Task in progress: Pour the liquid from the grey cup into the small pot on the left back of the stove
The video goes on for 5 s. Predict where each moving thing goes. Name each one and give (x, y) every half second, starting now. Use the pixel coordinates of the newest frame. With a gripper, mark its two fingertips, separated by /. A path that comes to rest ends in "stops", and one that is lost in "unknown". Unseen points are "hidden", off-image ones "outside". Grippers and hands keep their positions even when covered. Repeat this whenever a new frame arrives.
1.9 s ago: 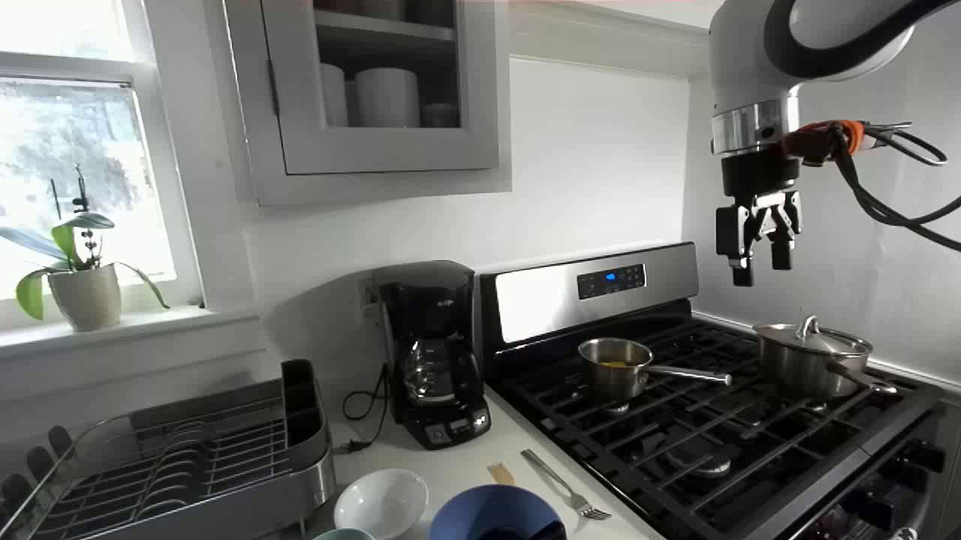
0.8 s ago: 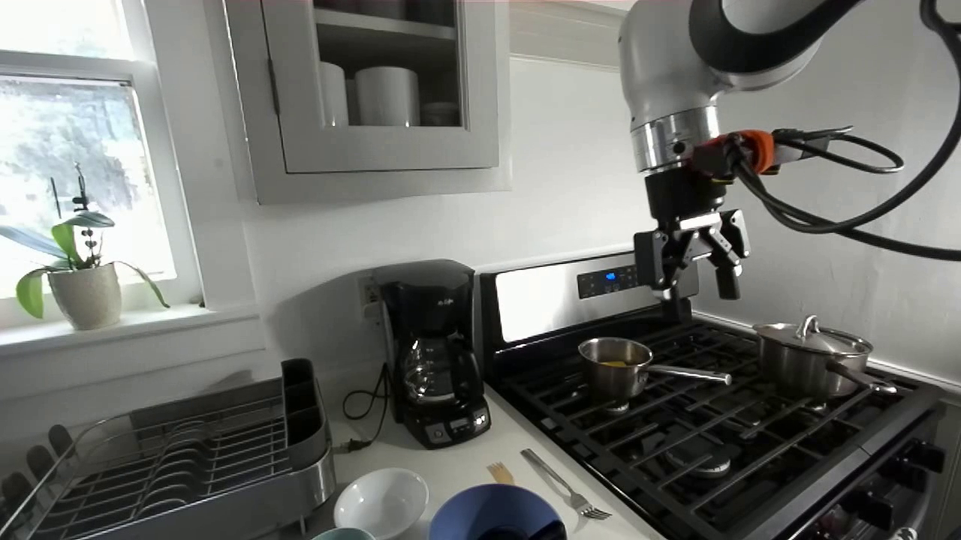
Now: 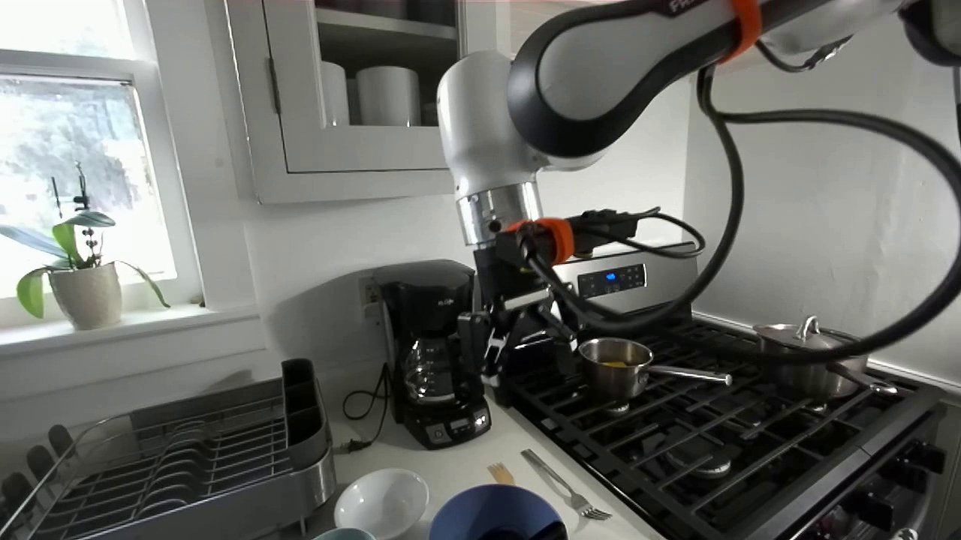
grey-blue cup: (344, 536) (344, 536) (344, 536) (344, 536) (344, 536) (344, 536) (345, 528) (351, 500) (383, 469) (453, 434) (523, 399)
gripper: (566, 372)/(507, 401) (530, 392)/(472, 428) (516, 402)/(462, 442) (454, 448)/(396, 497) (414, 470)/(355, 519) (393, 504)/outside (370, 533)/outside (347, 515)/(344, 517) (430, 394)/(427, 396) (540, 348)/(538, 351) (558, 340)/(555, 342)

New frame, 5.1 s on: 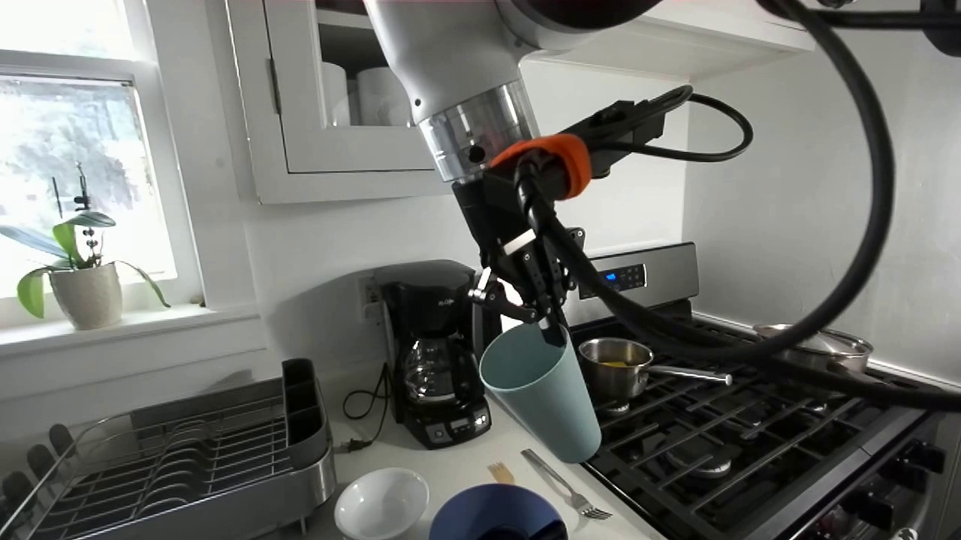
grey-blue cup: (542, 390) (593, 292) (653, 271) (661, 279) (661, 276) (659, 261) (660, 252) (661, 243) (666, 244) (651, 243) (651, 238)
gripper: (557, 336)/(554, 338) (611, 247)/(608, 249) (676, 236)/(673, 236) (682, 248)/(680, 249) (682, 245)/(679, 246) (679, 232)/(677, 233) (676, 230)/(674, 231) (674, 223)/(673, 224) (676, 224)/(674, 226) (658, 226)/(657, 228) (659, 222)/(658, 224)

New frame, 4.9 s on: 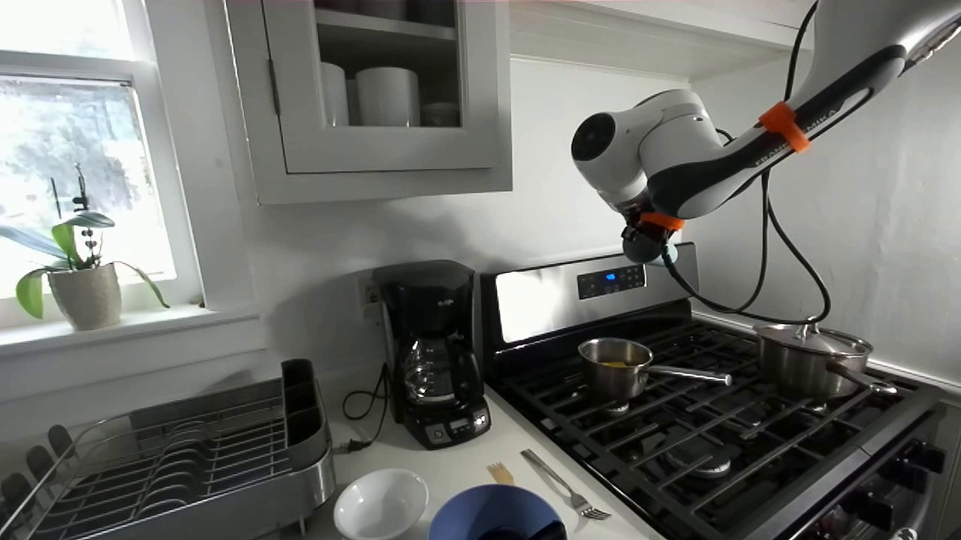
grey-blue cup: (650, 241) (653, 229) (656, 216) (652, 213) (649, 212) (644, 219) (628, 240) (613, 261) (601, 296) (589, 337) (578, 350)
gripper: (658, 226)/(657, 228) (658, 210)/(657, 212) (651, 199)/(650, 200) (645, 204)/(645, 206) (644, 202)/(644, 203) (639, 209)/(638, 211) (625, 208)/(625, 210) (615, 233)/(614, 235) (597, 271)/(596, 273) (585, 312)/(585, 314) (582, 315)/(582, 317)

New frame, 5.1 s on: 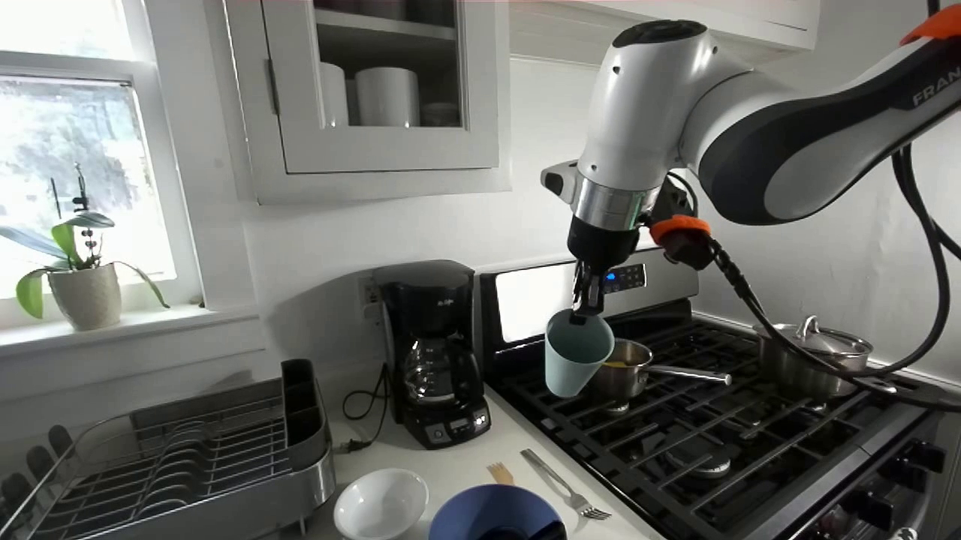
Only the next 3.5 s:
grey-blue cup: (577, 351) (460, 404) (429, 446) (405, 486) (385, 521) (389, 524) stops
gripper: (575, 318)/(575, 320) (468, 364)/(467, 366) (393, 443)/(392, 446) (380, 481)/(379, 484) (404, 497)/(402, 499) (408, 499)/(402, 517) (368, 461)/(357, 512) (380, 417)/(394, 486)

